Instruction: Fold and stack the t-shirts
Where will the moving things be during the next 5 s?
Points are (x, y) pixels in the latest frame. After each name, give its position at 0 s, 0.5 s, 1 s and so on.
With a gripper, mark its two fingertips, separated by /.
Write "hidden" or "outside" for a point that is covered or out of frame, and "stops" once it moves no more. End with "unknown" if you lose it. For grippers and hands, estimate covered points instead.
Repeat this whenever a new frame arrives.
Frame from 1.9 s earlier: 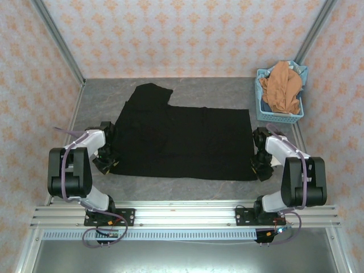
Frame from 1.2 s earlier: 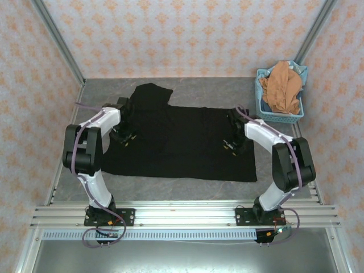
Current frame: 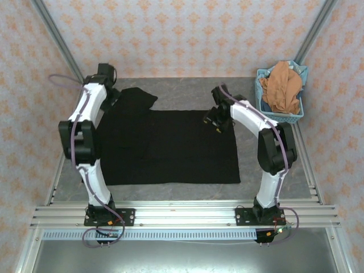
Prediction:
black t-shirt with floral print: (160, 144) (160, 144) (160, 144) (160, 144) (160, 144) (160, 144) (160, 144) (164, 142) (167, 140) (170, 140) (170, 146)
robot's left gripper: (107, 110)/(114, 101) (121, 98)/(129, 89) (123, 90)/(127, 80) (124, 95)/(128, 86) (122, 108)/(125, 101) (124, 103)/(124, 103) (133, 93)/(133, 93) (132, 91)/(132, 91) (136, 86)/(136, 86) (132, 88)/(132, 88) (117, 121)/(117, 121)
robot's right gripper: (207, 122)/(217, 129) (212, 105)/(223, 112) (212, 111)/(222, 118) (212, 111)/(222, 118) (213, 111)/(223, 118) (218, 109)/(227, 116) (226, 104)/(233, 109) (227, 110)/(229, 112) (236, 107)/(236, 107) (238, 111)/(238, 111) (241, 125)/(241, 125)

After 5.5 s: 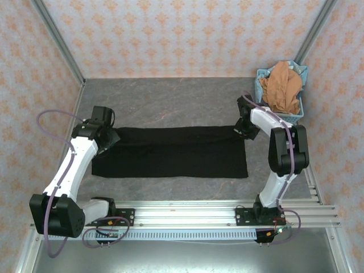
robot's left gripper: (108, 142)/(108, 142) (102, 146)/(102, 146) (102, 157)/(102, 157) (104, 162)/(104, 162) (105, 160)/(106, 160) (92, 145)/(102, 134) (100, 131)/(106, 124) (104, 130)/(104, 130) (99, 125)/(99, 125) (91, 136)/(98, 129) (98, 169)/(104, 161)
robot's right gripper: (244, 136)/(244, 136) (246, 141)/(246, 141) (246, 147)/(246, 147) (247, 144)/(253, 148) (238, 143)/(243, 147) (234, 139)/(239, 143) (225, 137)/(229, 140) (226, 133)/(230, 136) (233, 130)/(236, 133) (230, 126)/(237, 130) (224, 124)/(231, 128)

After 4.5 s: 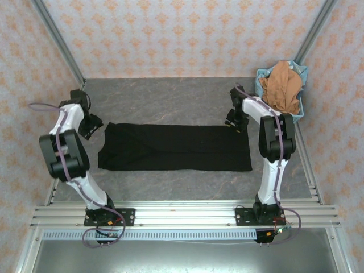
black t-shirt with floral print: (175, 147) (175, 147) (175, 147) (175, 148) (176, 148) (175, 148) (175, 147) (175, 147) (175, 147) (175, 147) (184, 141)
robot's left gripper: (91, 136)/(98, 130) (98, 169)/(104, 161) (104, 166)/(104, 166) (110, 174)/(110, 174) (115, 175)/(115, 175) (113, 174)/(113, 174) (103, 152)/(103, 152) (103, 153)/(103, 153) (94, 146)/(101, 138) (120, 156)/(123, 153) (128, 130)/(130, 127)
robot's right gripper: (230, 126)/(237, 130) (223, 124)/(231, 128) (223, 124)/(230, 128) (223, 126)/(229, 129) (222, 126)/(229, 129) (222, 126)/(229, 129) (222, 128)/(229, 132) (223, 132)/(230, 135) (224, 131)/(231, 134) (232, 132)/(238, 134) (236, 146)/(242, 149)

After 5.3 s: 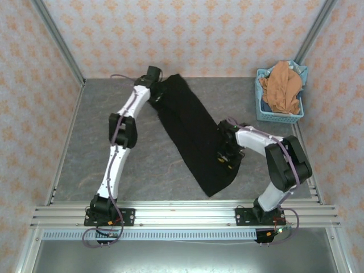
black t-shirt with floral print: (196, 135) (200, 138) (200, 138) (200, 138) (198, 137) (193, 137) (193, 137) (193, 136) (193, 129) (192, 122) (192, 118)
robot's left gripper: (159, 98)/(161, 95) (176, 93)/(183, 84) (167, 112)/(177, 105) (180, 188)/(194, 187) (187, 192)/(189, 192) (167, 187)/(167, 187) (168, 188)/(168, 188) (170, 189)/(170, 189) (174, 192)/(174, 192) (174, 157)/(174, 157) (171, 126)/(171, 126)
robot's right gripper: (224, 161)/(230, 166) (214, 167)/(220, 174) (226, 148)/(236, 155) (226, 161)/(238, 167) (228, 164)/(240, 169) (223, 175)/(235, 180) (213, 187)/(224, 190) (216, 190)/(219, 191) (219, 185)/(219, 185) (220, 157)/(220, 157) (214, 123)/(214, 123)

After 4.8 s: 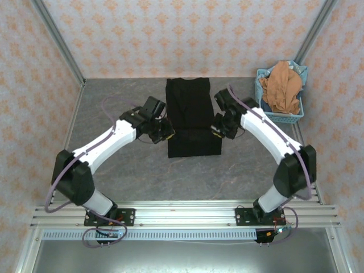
black t-shirt with floral print: (192, 118) (192, 116) (192, 116) (192, 116) (192, 116) (192, 116) (192, 116) (192, 116) (191, 117) (192, 129) (194, 146)
robot's left gripper: (172, 134)/(172, 134) (171, 124)/(174, 122) (173, 130)/(177, 125) (176, 138)/(178, 136) (174, 120)/(175, 119) (165, 120)/(169, 116) (169, 152)/(176, 144) (170, 154)/(175, 148) (172, 145)/(172, 145) (167, 162)/(167, 162) (169, 163)/(169, 163)
robot's right gripper: (217, 134)/(217, 134) (210, 120)/(214, 122) (214, 121)/(220, 125) (208, 123)/(216, 131) (206, 115)/(212, 122) (208, 106)/(215, 114) (217, 133)/(226, 142) (214, 142)/(222, 148) (216, 138)/(216, 138) (219, 159)/(219, 159) (224, 161)/(224, 161)

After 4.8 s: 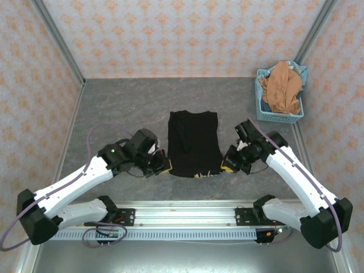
black t-shirt with floral print: (195, 145) (194, 147) (193, 144) (192, 142) (192, 142) (192, 142) (186, 133) (132, 109) (119, 97) stops
robot's left gripper: (170, 167)/(170, 167) (167, 150)/(167, 150) (167, 130)/(167, 130) (163, 124)/(172, 115) (179, 165)/(187, 155) (192, 166)/(197, 155) (190, 149)/(190, 149) (136, 124)/(136, 123) (118, 109)/(118, 108) (122, 111)/(124, 107) (107, 107)/(119, 90)
robot's right gripper: (224, 168)/(224, 168) (221, 151)/(221, 151) (217, 131)/(217, 131) (212, 116)/(220, 125) (220, 128)/(229, 138) (221, 135)/(230, 146) (223, 134)/(232, 145) (222, 132)/(230, 143) (218, 125)/(226, 136) (215, 110)/(222, 121) (225, 86)/(235, 102)

